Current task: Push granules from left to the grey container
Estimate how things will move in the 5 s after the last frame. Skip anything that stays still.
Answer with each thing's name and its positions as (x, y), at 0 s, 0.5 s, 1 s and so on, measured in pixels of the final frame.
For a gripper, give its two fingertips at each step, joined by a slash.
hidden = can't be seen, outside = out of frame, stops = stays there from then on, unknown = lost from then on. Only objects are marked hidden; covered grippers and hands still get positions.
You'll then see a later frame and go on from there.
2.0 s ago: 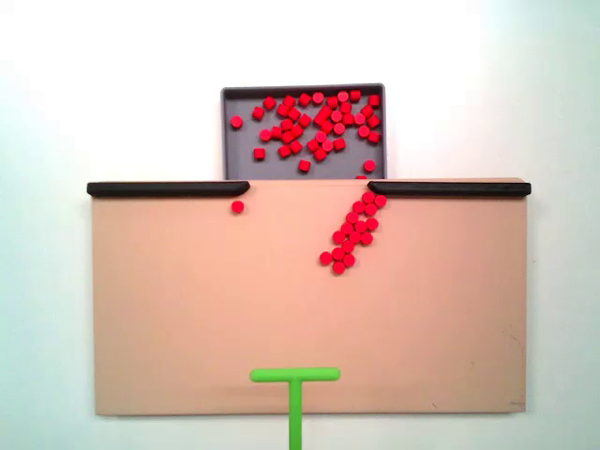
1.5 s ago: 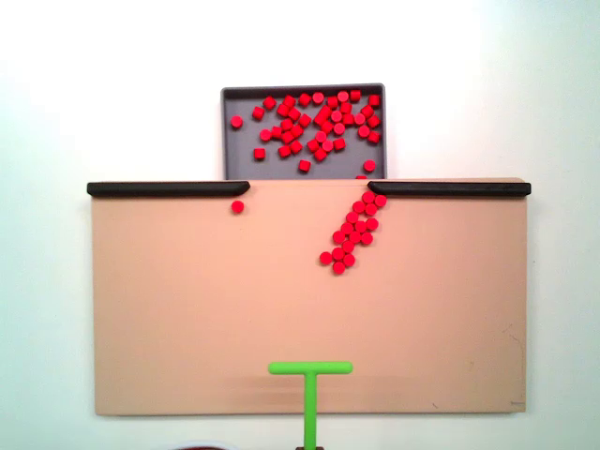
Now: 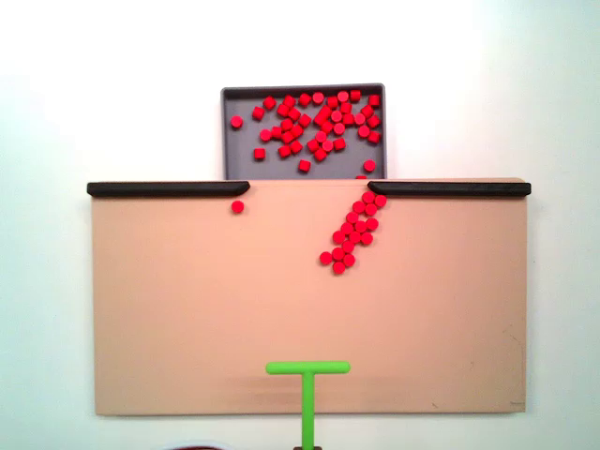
green T-shaped pusher: (307, 393) (304, 393) (287, 394) (258, 384) (234, 356) (210, 328) (184, 283) (169, 237) (176, 233) (184, 236) (190, 238)
robot gripper: (297, 448)/(319, 448) (294, 448)/(316, 448) (290, 448)/(311, 448) outside outside outside (130, 283)/(133, 303) (115, 231)/(118, 251) (126, 225)/(127, 246) (136, 229)/(138, 248) (144, 231)/(146, 250)

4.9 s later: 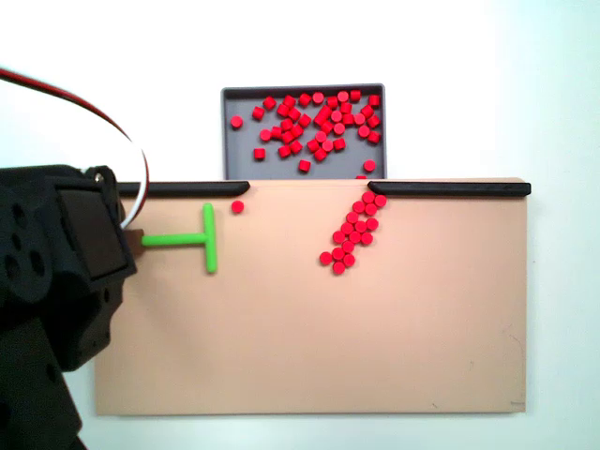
green T-shaped pusher: (188, 239) (198, 235) (207, 233) (216, 231) (229, 227) (239, 218) (251, 209) (267, 196) (276, 252) (281, 354) (278, 428)
red cylindrical granule: (237, 207) (237, 207) (240, 207) (246, 206) (258, 204) (267, 201) (278, 195) hidden hidden hidden (259, 183)
robot gripper: (142, 232)/(143, 251) (153, 227)/(154, 247) (162, 226)/(163, 245) (171, 224)/(172, 242) (184, 222)/(186, 240) (195, 218)/(199, 237) (209, 214)/(216, 233) (226, 206)/(235, 223) outside outside outside

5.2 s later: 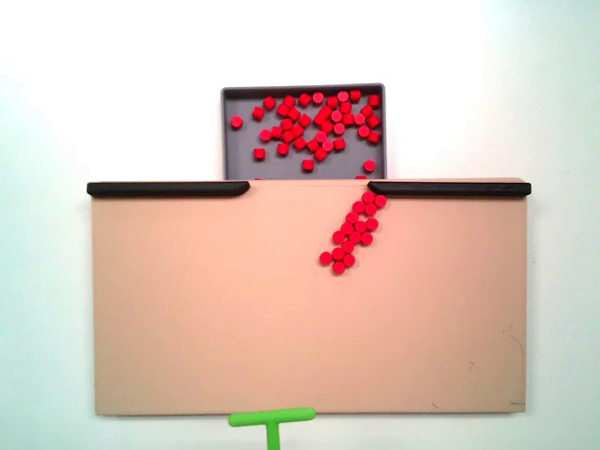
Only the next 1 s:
green T-shaped pusher: (274, 442) (296, 443) (307, 448)

